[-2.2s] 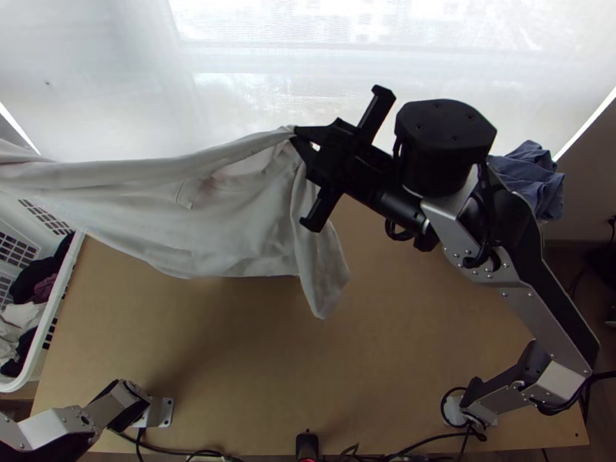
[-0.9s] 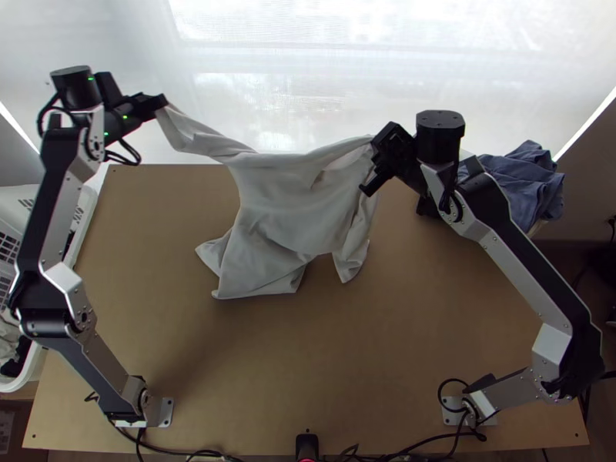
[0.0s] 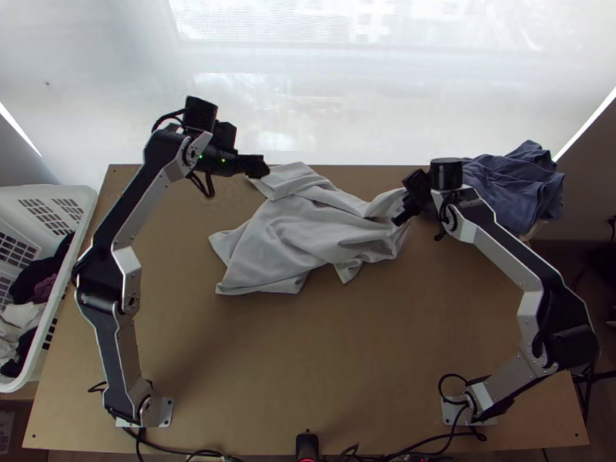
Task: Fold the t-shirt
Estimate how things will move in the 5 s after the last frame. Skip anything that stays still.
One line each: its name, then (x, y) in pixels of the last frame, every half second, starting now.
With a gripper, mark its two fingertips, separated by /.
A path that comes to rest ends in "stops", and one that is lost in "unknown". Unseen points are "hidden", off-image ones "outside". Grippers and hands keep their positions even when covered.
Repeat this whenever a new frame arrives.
light grey t-shirt: (303, 230) (303, 230) (303, 230) (303, 230) (304, 229) (305, 228) (306, 226) (306, 226) (305, 225) (302, 223) (299, 216)
robot's left gripper: (246, 169)/(272, 171) (275, 264)/(296, 283) (282, 286)/(301, 308) (286, 282)/(305, 303) (290, 281)/(295, 286) (278, 263)/(278, 263) (262, 249)/(262, 249) (259, 248)/(259, 248) (255, 248)/(255, 248) (241, 235)/(241, 235) (214, 201)/(215, 201)
robot's right gripper: (406, 191)/(407, 191) (398, 185)/(399, 185) (395, 182)/(396, 181) (396, 180)/(396, 180) (388, 191)/(415, 172) (364, 255)/(389, 227) (337, 289)/(355, 264) (330, 290)/(346, 266) (336, 269)/(337, 268) (346, 236)/(347, 235) (386, 189)/(387, 188)

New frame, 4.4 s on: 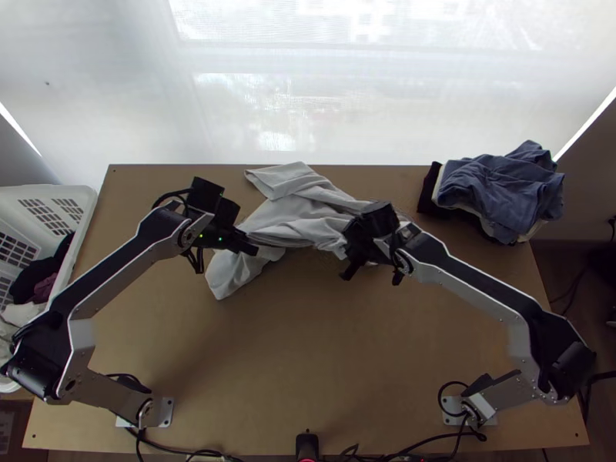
light grey t-shirt: (302, 224) (300, 217) (294, 212) (283, 210) (272, 209) (275, 225) (287, 254) (300, 283) (301, 292) stops
robot's left gripper: (246, 241)/(246, 241) (220, 206)/(220, 206) (182, 173)/(182, 174) (118, 120)/(118, 120) (49, 133)/(49, 133) (69, 229)/(69, 229) (193, 246)/(194, 246) (233, 247)/(233, 247) (235, 239)/(242, 242) (229, 230)/(251, 240) (241, 260)/(263, 274)
robot's right gripper: (342, 245)/(343, 245) (377, 197)/(378, 196) (424, 148)/(425, 148) (474, 104)/(475, 103) (540, 80)/(542, 79) (592, 106)/(594, 105) (463, 119)/(465, 118) (385, 149)/(386, 149) (380, 173)/(381, 173) (377, 179)/(377, 179) (376, 179)/(377, 178)

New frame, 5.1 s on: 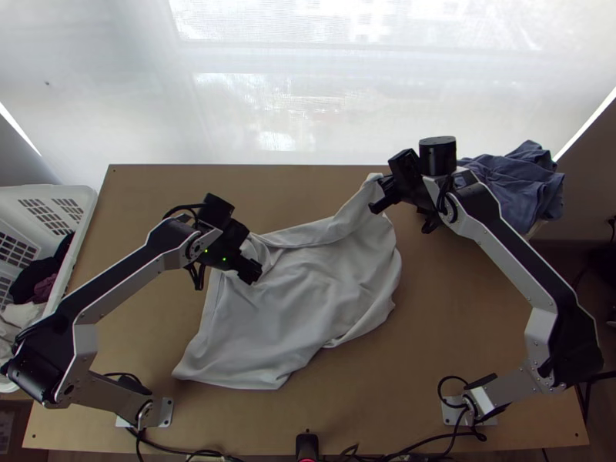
light grey t-shirt: (301, 293) (301, 293) (301, 293) (301, 291) (294, 271) (280, 228) (285, 213) (293, 238) (312, 264) (329, 282) (318, 244)
robot's left gripper: (240, 261)/(261, 276) (240, 264)/(261, 278) (251, 269)/(253, 270) (241, 246)/(241, 246) (194, 191)/(194, 191) (103, 136)/(103, 136) outside outside outside outside (66, 170)/(66, 170)
robot's right gripper: (376, 179)/(377, 178) (378, 178)/(379, 178) (380, 182)/(381, 181) (385, 175)/(386, 174) (423, 139)/(424, 139) (497, 92)/(499, 91) (614, 79)/outside outside outside outside outside

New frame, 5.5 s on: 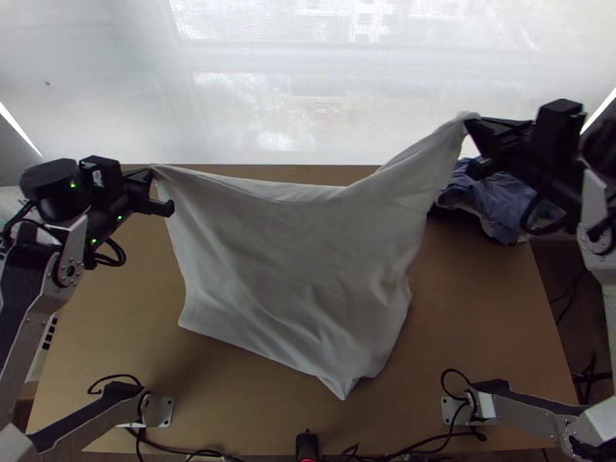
light grey t-shirt: (304, 261) (298, 262) (293, 262) stops
robot's left gripper: (152, 170)/(152, 170) (168, 162)/(168, 162) (189, 163)/(189, 163) (205, 158)/(205, 158) (203, 166)/(203, 166) (200, 162)/(200, 162) (194, 170)/(194, 170) (191, 171)/(191, 171) (198, 176)/(198, 176) (205, 179)/(205, 179) (208, 181)/(208, 181)
robot's right gripper: (462, 116)/(463, 116) (388, 134)/(389, 134) (386, 122)/(387, 121) (390, 116)/(391, 116) (383, 134)/(383, 134) (382, 137)/(383, 137) (385, 142)/(386, 142) (385, 148)/(386, 148) (367, 163)/(373, 162) (367, 165)/(393, 162) (360, 185)/(383, 184)

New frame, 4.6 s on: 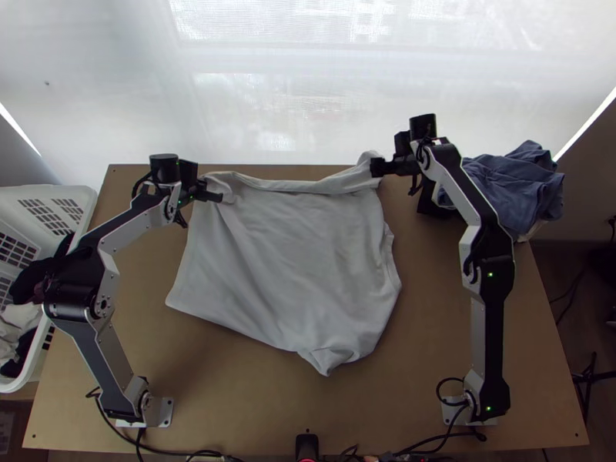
robot's left gripper: (206, 180)/(206, 180) (208, 181)/(208, 181) (207, 182)/(207, 182) (197, 173)/(207, 175) (191, 164)/(205, 164) (199, 173)/(212, 171) (211, 175)/(211, 174) (204, 164)/(204, 164) (192, 162)/(192, 162) (199, 169)/(199, 169) (197, 187)/(197, 187)
robot's right gripper: (367, 169)/(393, 167) (358, 186)/(381, 185) (356, 183)/(374, 181) (363, 177)/(365, 176) (364, 169)/(364, 169) (362, 168)/(362, 168) (360, 169)/(361, 169) (362, 166)/(363, 166) (375, 164)/(375, 164) (373, 178)/(373, 177) (373, 192)/(374, 192)

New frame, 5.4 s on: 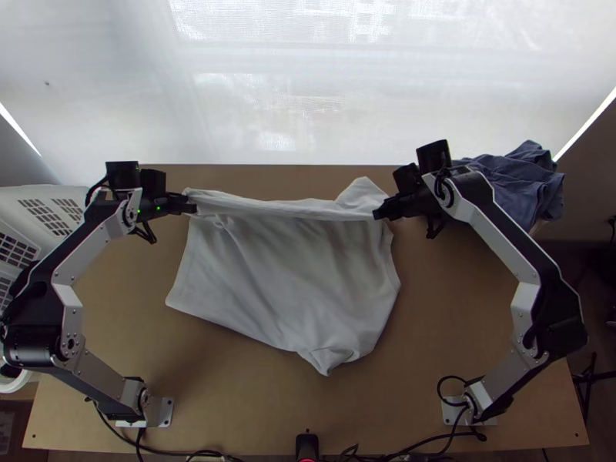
robot's left gripper: (187, 198)/(187, 198) (186, 209)/(186, 209) (187, 221)/(187, 221) (190, 233)/(190, 233) (192, 245)/(192, 245) (167, 265)/(186, 268) (155, 302)/(175, 305) (165, 300)/(185, 303) (165, 301)/(185, 304) (180, 303)/(184, 303) (181, 260)/(181, 260)
robot's right gripper: (377, 210)/(377, 210) (376, 230)/(376, 230) (375, 245)/(375, 245) (374, 256)/(375, 256) (375, 259)/(376, 259) (364, 258)/(391, 247) (370, 262)/(397, 249) (372, 276)/(399, 261) (373, 283)/(400, 267) (373, 287)/(399, 271) (352, 328)/(370, 298)

